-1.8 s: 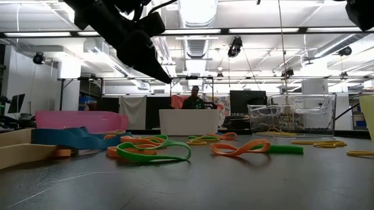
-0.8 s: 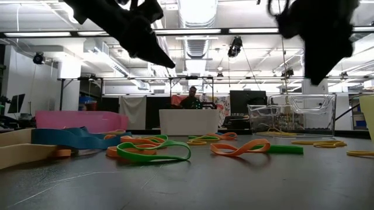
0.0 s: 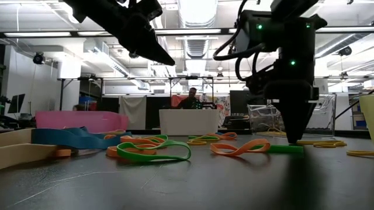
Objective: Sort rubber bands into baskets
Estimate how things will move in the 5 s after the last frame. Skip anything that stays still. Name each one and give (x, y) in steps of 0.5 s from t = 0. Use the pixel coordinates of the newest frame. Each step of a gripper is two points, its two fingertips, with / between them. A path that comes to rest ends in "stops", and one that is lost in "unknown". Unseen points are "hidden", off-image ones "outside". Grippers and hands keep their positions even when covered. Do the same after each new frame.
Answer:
long yellow rubber band: (319, 143) (320, 143) (295, 131) (279, 100) (270, 77) (275, 108) (278, 117) (280, 127) (282, 132) stops
left gripper: (174, 66)/(175, 64) (174, 66)/(175, 64) (176, 62)/(178, 59) (178, 56)/(180, 50) (179, 51)/(182, 41) (173, 53)/(176, 44) (149, 71)/(153, 62) (125, 89)/(130, 80) (106, 103)/(114, 97) (101, 114)/(112, 110) (96, 129)/(106, 124)
right gripper: (290, 145)/(296, 143) (292, 146)/(295, 145) (267, 108)/(270, 108) (259, 73)/(261, 73) (259, 53)/(261, 53) (266, 78)/(268, 79) (256, 71)/(260, 73) (247, 63)/(252, 68) (237, 54)/(243, 60) (230, 48)/(236, 54) (230, 48)/(236, 54)

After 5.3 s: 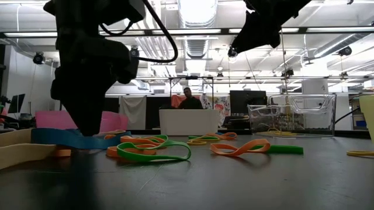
wide blue rubber band: (81, 138) (81, 138) (80, 138) (80, 138) (92, 123) (113, 93) (111, 89) (91, 101) (88, 121) hidden hidden
wide tan rubber band: (26, 139) (26, 139) (26, 139) (26, 139) (31, 139) (38, 139) stops
left gripper: (87, 139)/(95, 135) (88, 140)/(94, 137) (89, 139)/(92, 137) (87, 137)/(91, 136) (97, 111)/(100, 110) (113, 70)/(116, 69) (109, 70)/(111, 69) (95, 83)/(97, 82) (90, 90)/(95, 89) (88, 76)/(93, 75) (71, 78)/(75, 77)
right gripper: (230, 48)/(236, 54) (229, 52)/(235, 57) (229, 54)/(235, 58) (230, 55)/(236, 60) (231, 58)/(237, 65) (231, 63)/(237, 69) (229, 64)/(235, 71) (227, 69)/(234, 75) stops

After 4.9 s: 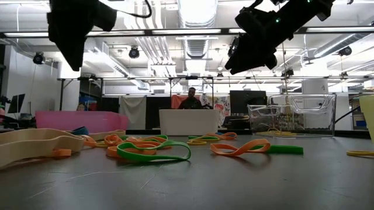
wide tan rubber band: (38, 139) (38, 139) (38, 139) (39, 139) (45, 128) (61, 91) (60, 42) (44, 15) hidden hidden hidden
left gripper: (75, 71)/(79, 71) (54, 103)/(60, 102) (47, 134)/(53, 132) (42, 143)/(47, 142) (56, 129)/(59, 128) (81, 83)/(84, 82) (87, 46)/(90, 45) outside outside outside outside

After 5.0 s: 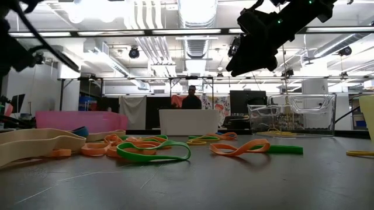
orange rubber band: (116, 141) (116, 141) (116, 141) (116, 141) (116, 141) (116, 142) (116, 142) (119, 127) (153, 92) (176, 78) (181, 101)
left gripper: outside outside outside (91, 71)/(103, 74) (105, 103)/(117, 104) (110, 132)/(120, 129) (108, 144)/(114, 141) (119, 120)/(124, 119) (155, 84)/(159, 82) (178, 73)/(181, 71) (182, 95)/(185, 94)

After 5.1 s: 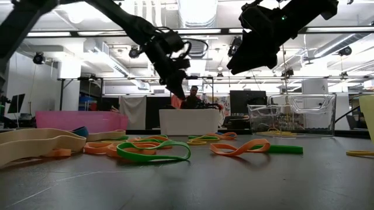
green rubber band: (203, 138) (203, 138) (203, 138) (203, 138) (203, 138) (203, 138) (203, 138) (203, 138) (204, 109) (220, 52) (241, 32)
thin yellow rubber band: (202, 141) (202, 141) (202, 141) (202, 141) (202, 141) (202, 141) (202, 141) (202, 141) (204, 128) (221, 107) (243, 144)
left gripper: (183, 100)/(185, 99) (182, 99)/(187, 97) (175, 69)/(178, 66) (158, 49)/(161, 44) (139, 35)/(141, 28) (133, 35)/(135, 29) (132, 39)/(134, 32) (131, 44)/(132, 36) (130, 44)/(132, 37) stops
right gripper: (227, 68)/(233, 75) (227, 68)/(233, 75) (231, 71)/(236, 78) (221, 82)/(225, 87) (198, 95)/(200, 99) (191, 109)/(194, 111) (191, 123)/(193, 124) (190, 137)/(192, 137) (190, 101)/(193, 102) (205, 38)/(207, 40) (226, 26)/(228, 27)

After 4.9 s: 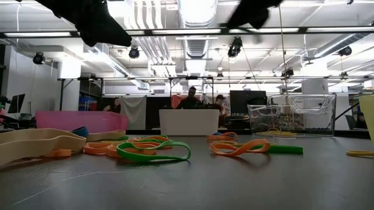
green rubber band: (150, 140) (150, 140) (150, 140) (150, 140) (150, 140) (150, 140) (150, 140) (158, 128) (177, 101) (188, 83) (191, 76)
left gripper: (130, 47)/(131, 39) (130, 47)/(132, 39) (131, 47)/(133, 39) (135, 56)/(136, 50) (138, 100)/(141, 96) (140, 120)/(145, 117) (142, 139)/(148, 137) (152, 126)/(154, 124) (170, 96)/(172, 94) (183, 77)/(185, 75) (187, 70)/(189, 68)
right gripper: (226, 26)/(228, 27) outside outside (283, 46)/(286, 49) (245, 42)/(248, 49) (243, 37)/(244, 47) (240, 32)/(240, 46) (233, 39)/(235, 51) (216, 58)/(222, 68) (200, 77)/(207, 84) (198, 79)/(205, 86)

